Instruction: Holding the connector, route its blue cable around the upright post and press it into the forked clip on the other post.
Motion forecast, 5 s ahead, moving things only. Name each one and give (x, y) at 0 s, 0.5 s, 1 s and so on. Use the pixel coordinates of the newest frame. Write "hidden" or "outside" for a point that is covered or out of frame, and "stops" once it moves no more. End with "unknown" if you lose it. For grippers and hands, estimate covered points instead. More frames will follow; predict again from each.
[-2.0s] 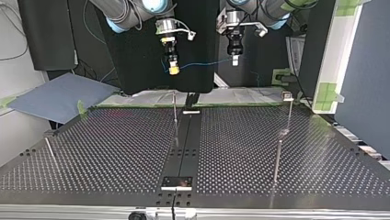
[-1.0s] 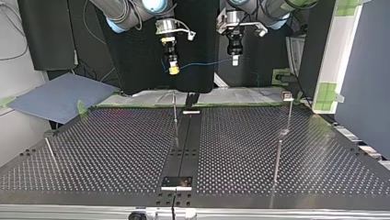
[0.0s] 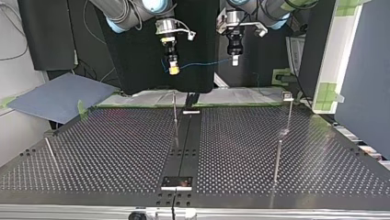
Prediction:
blue cable with connector: (225, 60) (225, 60) (225, 60) (225, 60) (226, 59) (226, 58) (226, 58) (226, 59) (226, 63) (227, 66) (233, 78)
robot's left gripper: (235, 64) (235, 64) (235, 64) (235, 64) (234, 62) (234, 62) (234, 62) (234, 62) (225, 63) (231, 69) (240, 82)
robot's right gripper: (174, 70) (174, 70) (174, 70) (174, 70) (176, 66) (177, 62) (177, 62) (177, 62) (179, 72) (176, 77) (175, 91)

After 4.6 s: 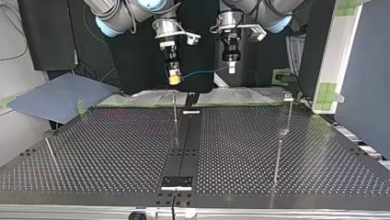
blue cable with connector: (227, 67) (235, 81) (243, 94) (252, 110) (260, 127) (268, 143) (278, 157) (273, 156) (265, 154) (258, 152) (251, 149)
robot's left gripper: (231, 72) (244, 83) (265, 99) (300, 117) (321, 141) (319, 161) (332, 172) (320, 171) (301, 164) (296, 162) (280, 154)
robot's right gripper: (176, 80) (173, 94) (177, 104) (186, 113) (193, 122) (193, 138) (197, 149) (200, 144) (197, 141) (196, 133) (191, 125)

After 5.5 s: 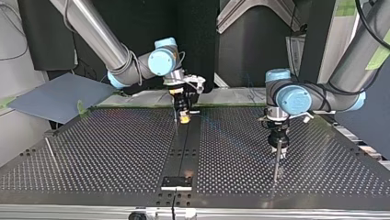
blue cable with connector: (247, 146) (245, 144) (244, 141) (243, 135) (242, 130) (241, 131) (242, 132) (243, 132) (244, 130) (244, 126) (247, 123)
robot's right gripper: (185, 116) (177, 108) (170, 95) (163, 77) (158, 65) (155, 74) (154, 71) (156, 62) (157, 55) (157, 45) (157, 50)

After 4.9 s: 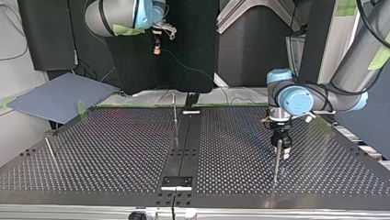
blue cable with connector: (247, 123) (247, 121) (247, 117) (247, 113) stops
robot's left gripper: (283, 154) (283, 154) (282, 154) (281, 153) (281, 153) (281, 153) (281, 150) (293, 141) (317, 126) (334, 143) (358, 159)
robot's right gripper: (157, 50) (155, 48) (154, 51) (153, 59) (149, 70) (142, 78) stops

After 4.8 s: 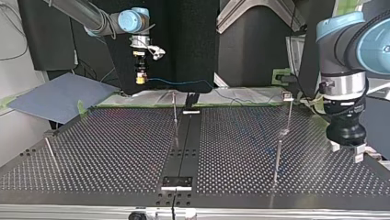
robot's left gripper: (349, 153) (347, 158) (309, 142) (307, 132) (314, 131) (318, 128) (307, 123) (289, 115) (264, 108) (251, 114) (264, 123)

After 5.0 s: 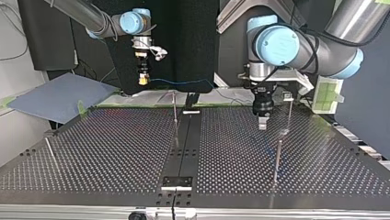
robot's left gripper: (264, 123) (263, 129) (270, 134) (263, 130) (261, 126) (264, 130) (265, 136) (262, 141) (268, 145) (261, 139) (255, 131)

